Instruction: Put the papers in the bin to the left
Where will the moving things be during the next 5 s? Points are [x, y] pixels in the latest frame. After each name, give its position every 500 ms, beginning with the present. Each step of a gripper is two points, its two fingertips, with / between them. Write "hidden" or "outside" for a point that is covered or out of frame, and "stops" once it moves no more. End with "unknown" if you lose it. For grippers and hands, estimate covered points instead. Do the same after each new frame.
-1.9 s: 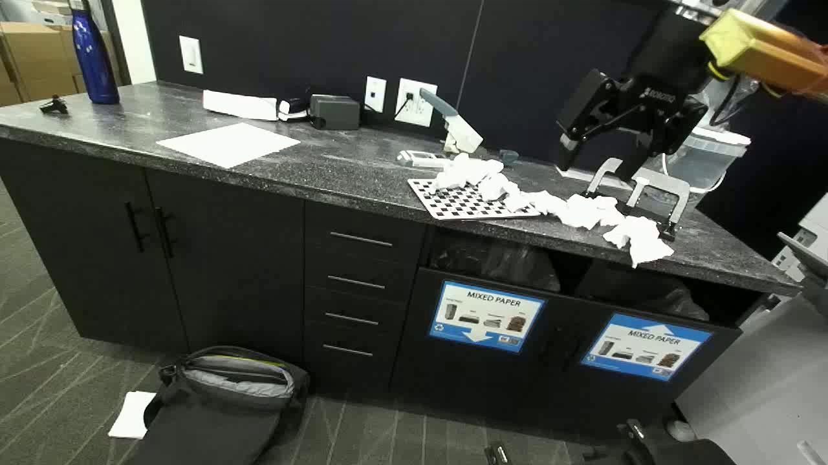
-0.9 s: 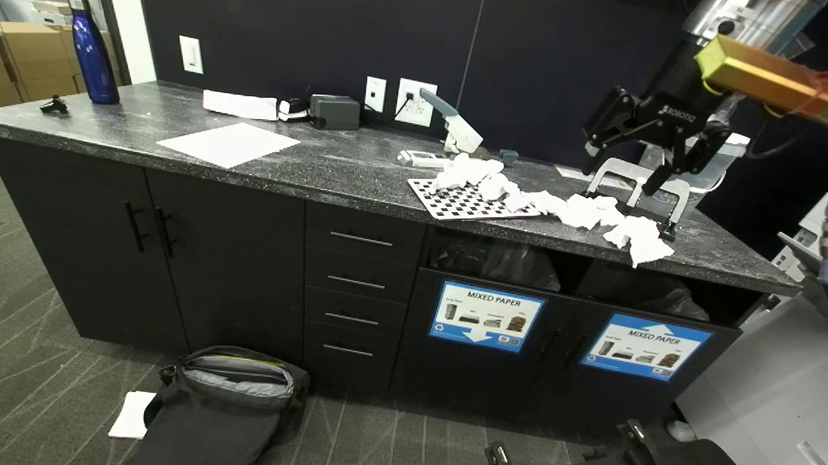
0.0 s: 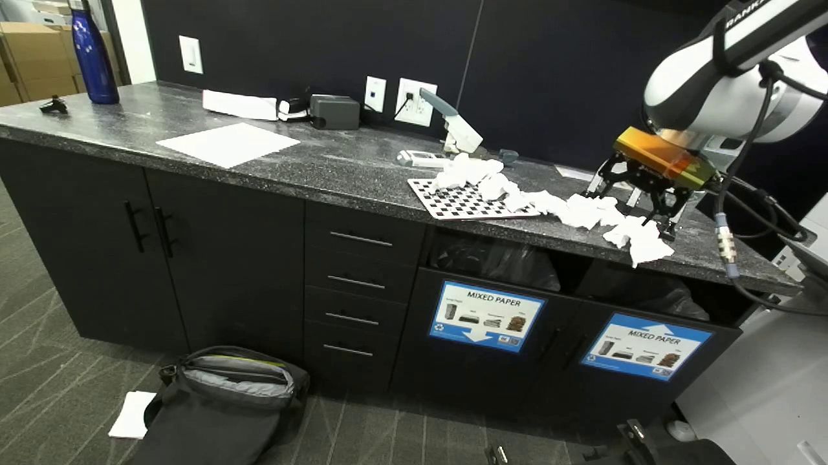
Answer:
crumpled white paper: [639, 239] [639, 239] [639, 239] [639, 239] [645, 245] [642, 254] [611, 285] [563, 350] hidden hidden hidden
gripper: [642, 222]/[603, 198] [657, 227]/[621, 207] [642, 236]/[609, 218] [648, 240]/[618, 226] [637, 246]/[626, 241] [634, 251]/[630, 250] [609, 277]/[604, 275] [555, 345]/[551, 343] [520, 318]/[518, 318] [505, 281]/[502, 281] [504, 277]/[502, 276]

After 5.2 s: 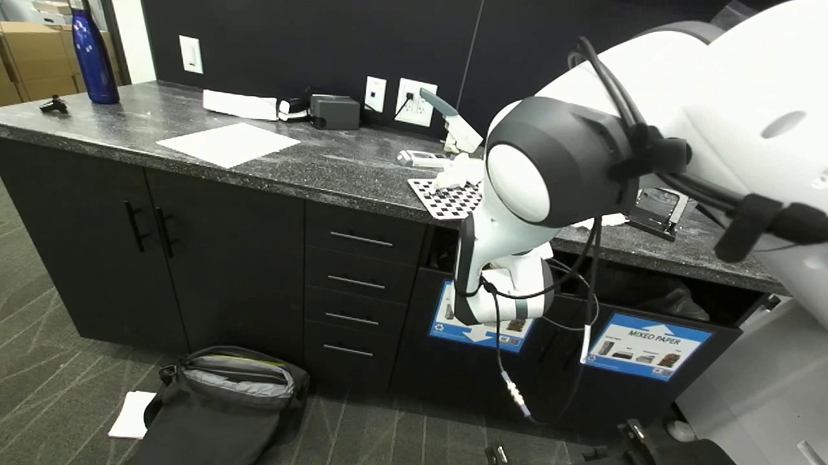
gripper: [501, 271]/[499, 270] [496, 261]/[493, 259] [509, 266]/[490, 258] [505, 266]/[474, 257] [500, 275]/[465, 267] [550, 239]/[509, 230] [612, 167]/[570, 150] [621, 189]/[587, 168] [600, 208]/[573, 187] [597, 213]/[572, 194] [595, 224]/[571, 208]

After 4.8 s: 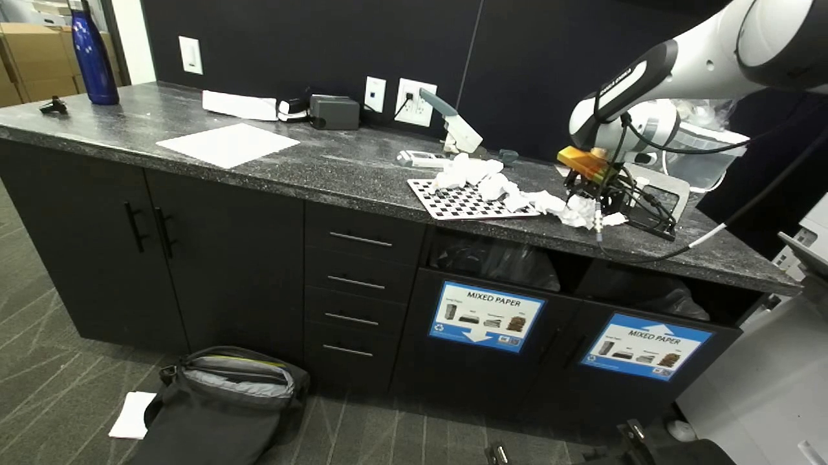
crumpled white paper: [593, 213] [597, 214] [613, 212] [628, 209] [581, 252] [520, 319] hidden hidden hidden hidden hidden
gripper: [597, 221]/[571, 204] [590, 224]/[574, 215] [591, 221]/[588, 220] [615, 222]/[610, 220] [570, 265]/[566, 264] [514, 334]/[509, 332] [500, 321]/[497, 321] [495, 279]/[492, 278] [501, 263]/[498, 263] [503, 263]/[498, 262] [512, 264]/[490, 259]

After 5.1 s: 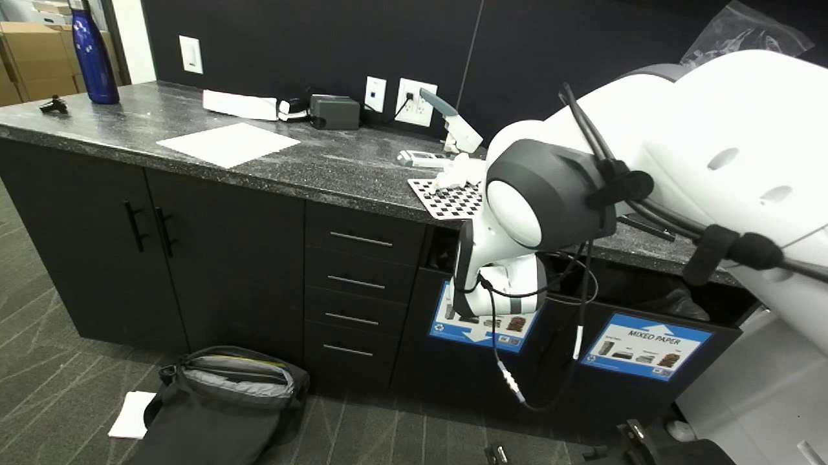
crumpled white paper: hidden [547, 205] [547, 205] hidden [547, 205] [547, 205] [547, 205] [547, 205] [544, 203] [541, 201] [563, 220]
gripper: [513, 263]/[486, 258] [506, 263]/[473, 258] [518, 264]/[480, 261] [579, 217]/[536, 219] [604, 160]/[562, 155] [580, 195]/[544, 183] [578, 199]/[543, 192] [578, 208]/[545, 203] [575, 217]/[554, 215] [566, 220]/[563, 219] [584, 236]/[582, 236]

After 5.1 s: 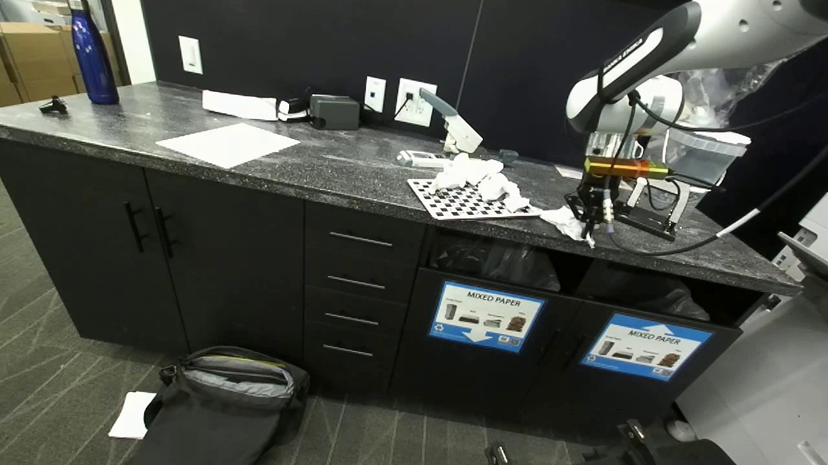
crumpled white paper: [567, 223] [579, 239] [573, 304] [527, 307] [517, 290] [510, 271] hidden hidden hidden hidden hidden
gripper: [588, 237]/[586, 237] [616, 254]/[613, 254] [616, 328]/[614, 327] [556, 335]/[555, 334] [524, 306]/[523, 305] [518, 282]/[517, 281] [512, 276]/[511, 276] [520, 277]/[502, 269] [529, 273]/[495, 262] [529, 287]/[488, 280] [547, 220]/[506, 219]

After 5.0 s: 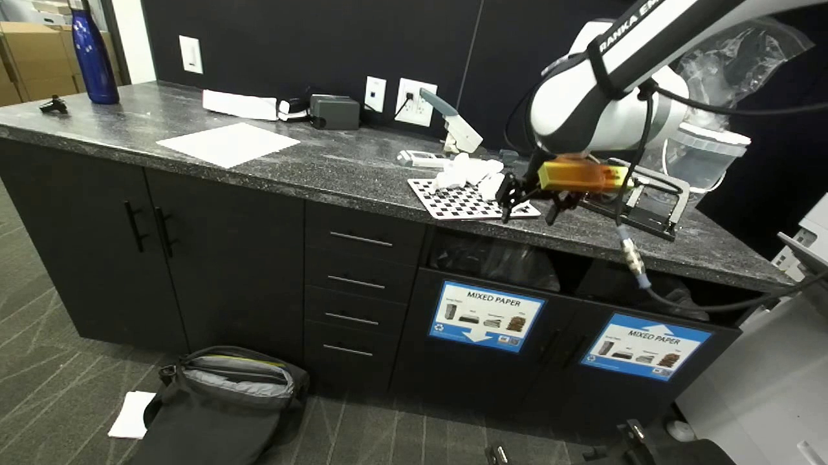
crumpled white paper: [502, 191] [502, 191] [502, 191] [502, 191] [505, 191] [509, 185] [517, 206] [525, 230] hidden hidden hidden
gripper: [547, 220]/[506, 219] [533, 177]/[496, 174] [535, 195]/[502, 193] [532, 196]/[502, 196] [524, 201]/[504, 202] [514, 199]/[510, 200] [524, 209]/[522, 209] [537, 244]/[534, 244] [534, 323]/[531, 323] [526, 310]/[523, 309] [515, 301]/[512, 300]

